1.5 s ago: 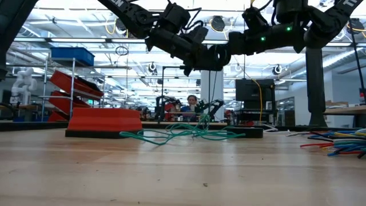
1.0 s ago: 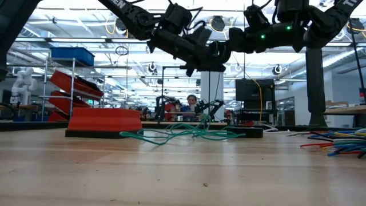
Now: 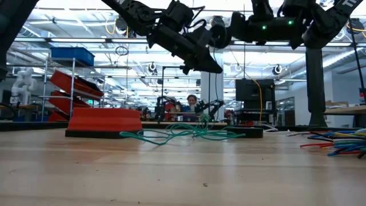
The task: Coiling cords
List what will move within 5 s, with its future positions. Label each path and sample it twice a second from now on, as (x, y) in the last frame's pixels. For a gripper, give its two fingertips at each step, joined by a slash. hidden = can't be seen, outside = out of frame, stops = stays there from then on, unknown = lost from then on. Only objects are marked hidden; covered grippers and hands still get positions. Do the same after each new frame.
black spool: (218, 37) (224, 19) (230, 1) (231, 2) (231, 3) (230, 4) (230, 3) (231, 2) (230, 2) (229, 10) (230, 29)
green cord: (189, 125) (190, 124) (190, 122) (194, 121) (199, 121) (201, 120) (202, 120) (202, 120) (202, 120) (201, 121) (200, 123)
robot's left gripper: (221, 71)/(221, 71) (224, 77)/(224, 77) (210, 85)/(210, 85) (219, 77)/(221, 74) (200, 93)/(204, 84) (214, 74)/(212, 63) (239, 31)/(238, 21) (245, 20)/(242, 8) (249, 28)/(248, 16) (247, 37)/(247, 34) (230, 55)/(230, 55)
robot's right gripper: (223, 31)/(223, 31) (226, 7)/(226, 7) outside outside outside outside outside outside outside outside (229, 16)/(229, 16)

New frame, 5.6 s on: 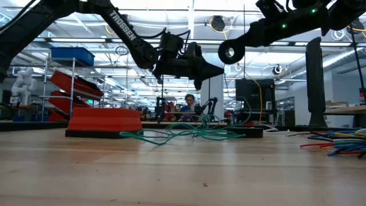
black spool: (231, 52) (240, 70) (236, 61) (233, 52) (230, 42) (230, 39) (228, 38) (228, 38) (228, 37) (228, 35) (228, 40)
robot's left gripper: (223, 71)/(223, 71) (219, 76)/(219, 76) (219, 70)/(218, 69) (240, 62)/(236, 51) (246, 59)/(242, 47) (249, 50)/(245, 38) (251, 61)/(247, 47) (248, 65)/(247, 53) (253, 59)/(254, 51) (255, 62)/(255, 59) (242, 73)/(242, 73)
robot's right gripper: (232, 43)/(232, 43) (239, 60)/(239, 60) (239, 62)/(239, 62) (233, 47)/(233, 47) (231, 34)/(231, 34) (231, 31)/(231, 31) (231, 30)/(231, 30) (231, 30)/(231, 30) (230, 29)/(230, 29) stops

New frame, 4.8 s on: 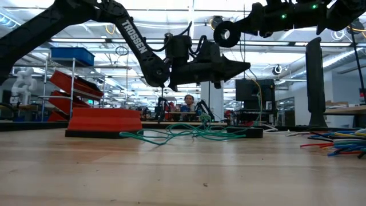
black spool: (227, 34) (229, 48) (240, 70) (241, 80) (235, 85) (231, 78) (227, 70) (224, 64) (224, 60) stops
robot's left gripper: (250, 65)/(250, 65) (233, 78)/(233, 78) (227, 73)/(227, 73) (230, 74)/(230, 74) (232, 74)/(232, 74) (238, 73)/(238, 73) (241, 68)/(241, 60) (242, 63)/(241, 54) (244, 62)/(243, 53) (247, 62)/(246, 54) (244, 65)/(243, 56)
robot's right gripper: (229, 27)/(229, 27) (231, 39)/(231, 39) (239, 60)/(239, 60) (241, 72)/(241, 72) (234, 78)/(234, 78) (230, 71)/(230, 71) (228, 63)/(228, 63) (228, 58)/(228, 58) (230, 49)/(230, 49) stops

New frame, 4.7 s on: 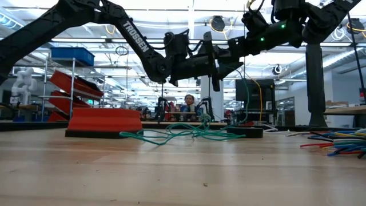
black spool: (224, 59) (224, 61) (224, 63) (227, 71) (234, 87) (240, 102) (243, 114) (244, 119) (246, 121) (251, 122) (255, 122)
robot's left gripper: (246, 63)/(246, 55) (245, 66)/(244, 58) (244, 70)/(244, 61) (243, 73)/(241, 62) (239, 93)/(238, 82) (241, 114)/(242, 104) (240, 123)/(242, 114) stops
robot's right gripper: (232, 50)/(232, 50) (231, 51)/(231, 51) (229, 52)/(229, 52) (228, 58)/(228, 58) (231, 76)/(231, 76) (237, 94)/(237, 94) (242, 106)/(242, 106) (237, 115)/(237, 115) (244, 121)/(244, 121) (245, 122)/(245, 122) (246, 123)/(246, 123)

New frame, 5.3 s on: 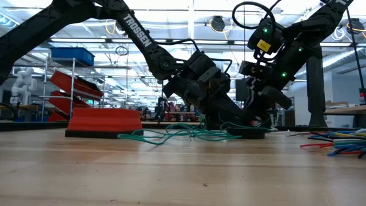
black spool: (256, 122) (260, 121) (264, 122) (266, 122) (270, 122) (268, 122) (257, 116) (248, 103) (244, 85) (239, 66) (240, 51)
robot's left gripper: (241, 124)/(242, 116) (242, 124)/(243, 115) (242, 124)/(243, 115) (242, 124)/(243, 115) (242, 124)/(243, 115) (242, 124)/(243, 116) (246, 111)/(247, 108) (251, 108)/(251, 105) (238, 106)/(238, 99) (229, 82)/(226, 72) (228, 69)/(225, 61)
robot's right gripper: (248, 124)/(247, 123) (249, 123)/(248, 122) (256, 120)/(255, 119) (258, 120)/(256, 120) (260, 121)/(258, 121) (254, 118)/(254, 118) (247, 110)/(247, 110) (239, 95)/(239, 95) (234, 82)/(234, 82) (236, 56)/(236, 56) (237, 39)/(237, 39)

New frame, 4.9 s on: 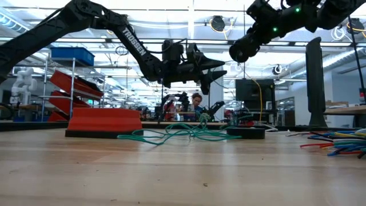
black spool: (240, 51) (239, 49) (238, 47) (237, 45) (237, 44) (237, 44) (237, 44) (237, 43) (234, 43) (229, 40) (226, 38)
robot's left gripper: (228, 71)/(225, 62) (230, 68)/(228, 59) (234, 75)/(232, 68) (242, 83)/(243, 77) (243, 87)/(244, 83) (242, 89)/(243, 86) (245, 91)/(246, 87) (244, 92)/(245, 89) (242, 92)/(242, 92) (249, 85)/(249, 84) (251, 81)/(251, 81)
robot's right gripper: (238, 42)/(238, 42) (234, 36)/(234, 36) (234, 35)/(234, 35) (234, 35)/(234, 35) (234, 35)/(234, 35) (234, 35)/(234, 35) (234, 34)/(234, 34) (234, 34)/(234, 34) (233, 34)/(233, 34) (227, 32)/(227, 32) (223, 28)/(223, 28)

